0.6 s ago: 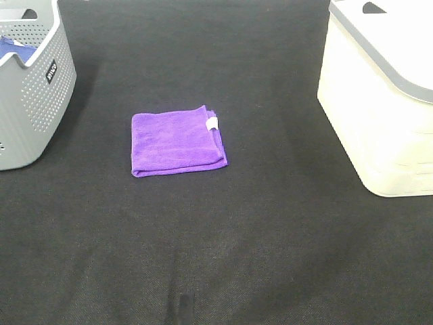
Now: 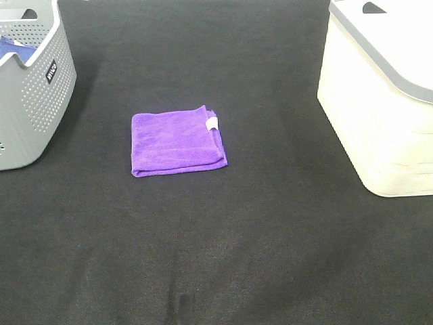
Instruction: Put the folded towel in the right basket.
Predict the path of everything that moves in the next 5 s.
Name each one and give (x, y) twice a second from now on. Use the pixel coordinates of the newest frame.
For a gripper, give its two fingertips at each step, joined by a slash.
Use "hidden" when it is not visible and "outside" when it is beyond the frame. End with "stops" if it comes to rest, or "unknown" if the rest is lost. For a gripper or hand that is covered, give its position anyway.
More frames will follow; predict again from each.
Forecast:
black robot gripper: outside outside outside outside outside outside outside outside (232, 71)/(282, 92) (210, 112)/(250, 132) (198, 126)/(234, 142)

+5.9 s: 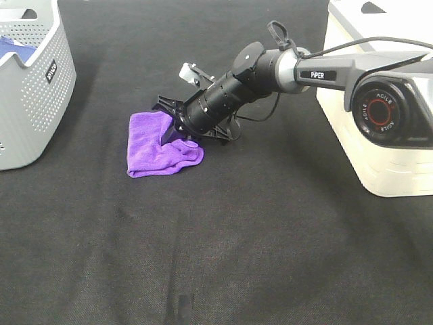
folded purple towel: (162, 145) (253, 109) (343, 73) (427, 39) hidden hidden hidden hidden hidden hidden hidden

